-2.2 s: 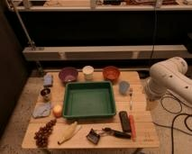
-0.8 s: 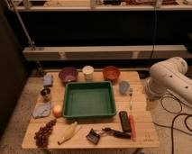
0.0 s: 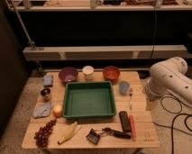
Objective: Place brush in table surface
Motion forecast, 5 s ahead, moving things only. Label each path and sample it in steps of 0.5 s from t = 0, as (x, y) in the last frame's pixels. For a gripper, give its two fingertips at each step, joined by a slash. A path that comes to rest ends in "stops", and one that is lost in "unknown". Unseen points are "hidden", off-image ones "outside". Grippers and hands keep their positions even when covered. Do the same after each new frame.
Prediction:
robot's right gripper: (148, 109)/(143, 91) (148, 109)/(143, 91) (147, 109)/(143, 91) (139, 123)/(131, 103) (134, 139)/(123, 117) (129, 141)/(118, 120) (120, 144)/(110, 123) (117, 146)/(107, 125) (114, 145)/(106, 124) (112, 141)/(105, 120) (110, 138)/(103, 119)

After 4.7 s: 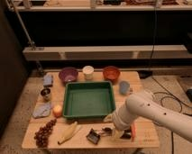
robot's right gripper: (111, 139)/(104, 119) (109, 138)/(103, 119) (109, 139)/(103, 121) (109, 140)/(102, 122) (109, 140)/(101, 123) (109, 140)/(101, 123) (109, 140)/(102, 123) (109, 140)/(102, 123) (107, 137)/(103, 128) stops

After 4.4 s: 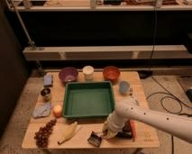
black-handled brush: (110, 136) (110, 136) (110, 136) (109, 137) (107, 136) (106, 135) (107, 128) (117, 121) (134, 116) (139, 115) (141, 114)
robot's right gripper: (107, 137)/(103, 128) (107, 138)/(103, 128) (107, 138)/(103, 128) (106, 138)/(101, 128) (102, 138)/(97, 128) (102, 138)/(97, 128) (103, 130)/(98, 120) (111, 122)/(107, 112) (129, 117)/(126, 107) (136, 114)/(134, 104) (137, 114)/(136, 105)

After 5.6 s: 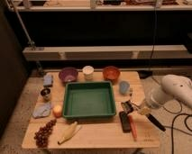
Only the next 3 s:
black-handled brush: (142, 114) (143, 117) (145, 120) (146, 121) (147, 123) (149, 122) (149, 120)
robot's right gripper: (138, 113)/(139, 105) (139, 116)/(141, 108) (140, 118)/(143, 111) (142, 119)/(146, 113) (143, 120)/(148, 114) (146, 119)/(151, 114) (146, 117)/(151, 112)

